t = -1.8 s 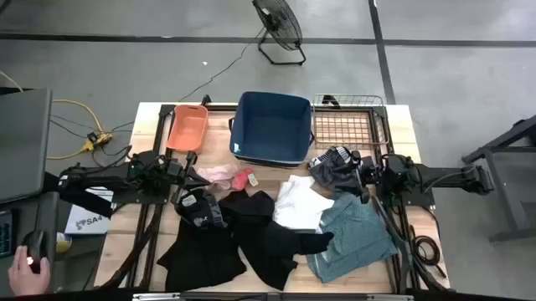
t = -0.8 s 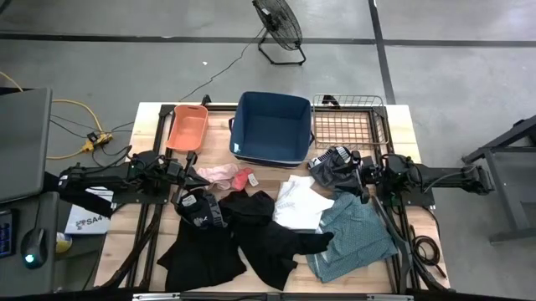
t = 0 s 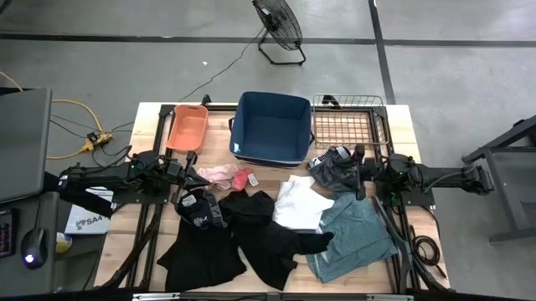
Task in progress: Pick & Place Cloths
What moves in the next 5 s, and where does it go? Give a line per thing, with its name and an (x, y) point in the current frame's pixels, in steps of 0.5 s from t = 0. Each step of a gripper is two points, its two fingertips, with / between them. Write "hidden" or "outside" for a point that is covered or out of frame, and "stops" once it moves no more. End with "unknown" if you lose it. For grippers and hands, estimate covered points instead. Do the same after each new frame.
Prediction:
gray boxer briefs: (335, 170) (335, 170) (335, 170) (335, 170) (335, 170) (335, 170) (335, 170) (334, 169) (333, 167) (332, 165) (333, 158)
robot's right gripper: (333, 179)/(333, 164) (336, 173)/(334, 163) (332, 167)/(332, 160) (321, 177)/(324, 169) (326, 192)/(337, 187) (341, 186)/(355, 183) (343, 175)/(357, 173) (336, 177)/(350, 176) (339, 178)/(339, 178) (333, 171)/(333, 171) (336, 147)/(337, 147)

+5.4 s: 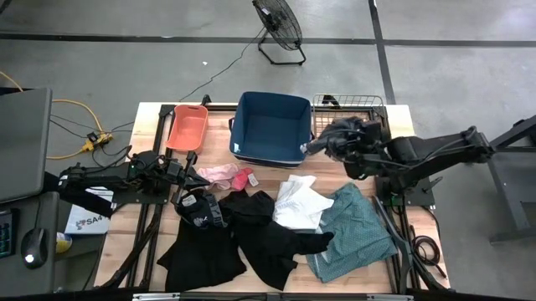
gray boxer briefs: (337, 140) (352, 116) (355, 114) (350, 120) (343, 125) (340, 128) stops
robot's right gripper: (346, 126)/(346, 126) (360, 108)/(360, 108) (368, 102)/(368, 102) (362, 107)/(362, 107) (348, 113)/(348, 113) (343, 116)/(351, 114) (339, 121)/(350, 118) (321, 156)/(330, 147) (305, 192)/(313, 183) (295, 202)/(304, 195) (294, 200)/(303, 195)

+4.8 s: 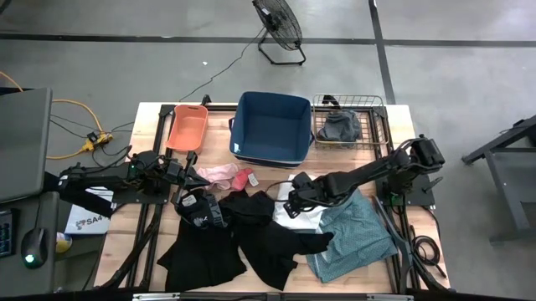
white cloth: (300, 204) (300, 203) (301, 202) (301, 202) (301, 197) (305, 181) (301, 160) (326, 129) (348, 114) (350, 114) (347, 117)
robot's right gripper: (292, 201)/(301, 195) (296, 198)/(305, 194) (296, 197)/(303, 193) (299, 195)/(300, 195) (298, 188)/(298, 188) (305, 172)/(305, 172) (310, 153)/(310, 153) (337, 125)/(337, 125) (362, 109)/(362, 109) stops

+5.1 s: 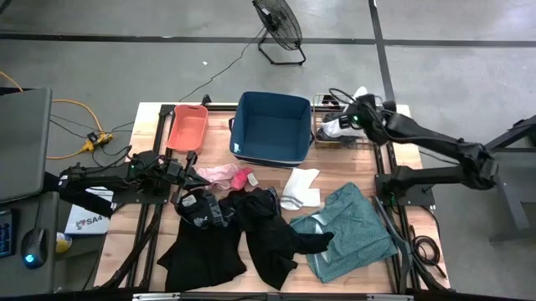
white cloth: (346, 118) (342, 123) (342, 124) (345, 119) (339, 150) (332, 160) (324, 170) (318, 178) stops
robot's right gripper: (359, 106)/(360, 106) (344, 114)/(344, 114) (343, 110)/(343, 110) (350, 105)/(350, 105) (341, 142)/(341, 142) (333, 163)/(333, 163) (312, 179)/(312, 179) (307, 184)/(307, 184) (301, 188)/(307, 181) (337, 176)/(347, 173) (319, 193)/(329, 188)

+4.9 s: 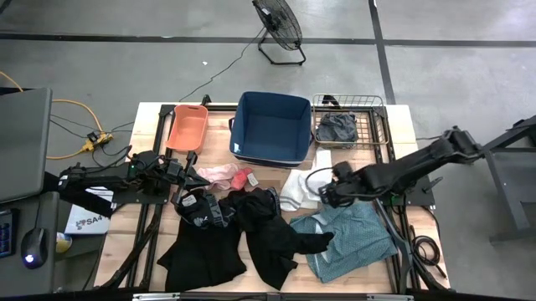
white cloth: (316, 181) (315, 181) (314, 181) (312, 182) (312, 182) (312, 182) (309, 184) (306, 187) stops
teal sock: hidden hidden hidden (313, 187) (314, 187) (313, 188) (305, 180) (294, 170) (274, 163) (251, 163) (238, 152)
robot's left gripper: (209, 186)/(209, 186) (209, 186)/(209, 186) (209, 186)/(209, 186) (209, 186)/(209, 186) (209, 186)/(209, 186) (209, 186)/(209, 186) (209, 186)/(209, 186) (208, 185)/(208, 185) (203, 174)/(203, 174) (208, 150)/(209, 156) (222, 150)/(221, 169)
robot's right gripper: (327, 189)/(337, 186) (297, 195)/(305, 190) (310, 191)/(318, 185) (314, 199)/(318, 188) (320, 197)/(323, 186) (323, 193)/(323, 193) (325, 183)/(325, 183) (307, 170)/(307, 170) (286, 164)/(286, 164) (264, 162)/(264, 162) (250, 152)/(250, 151)

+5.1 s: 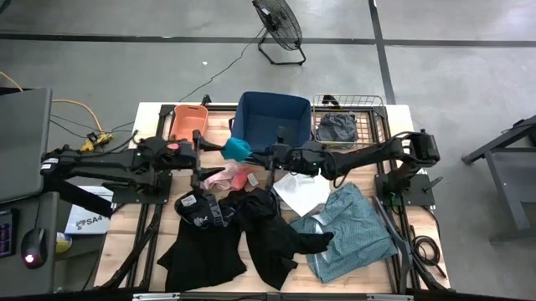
teal sock: (236, 150) (237, 159) (231, 165) (226, 155) (221, 145) (198, 122) (192, 126) (193, 133) stops
robot's left gripper: (226, 149)/(226, 168) (235, 147)/(236, 166) (236, 151)/(235, 169) (236, 161)/(236, 162) (219, 135)/(219, 135) (190, 114)/(190, 114) (189, 116)/(189, 116) (191, 120)/(195, 122) (190, 117)/(200, 121) (203, 120)/(208, 125) (202, 125)/(205, 131)
robot's right gripper: (247, 153)/(247, 153) (245, 162)/(245, 162) (245, 165)/(245, 165) (245, 166)/(245, 166) (256, 164)/(260, 154) (260, 168)/(264, 155) (260, 169)/(264, 156) (261, 170)/(265, 157) (265, 171)/(269, 159) (300, 181)/(309, 173) (312, 189)/(323, 183)

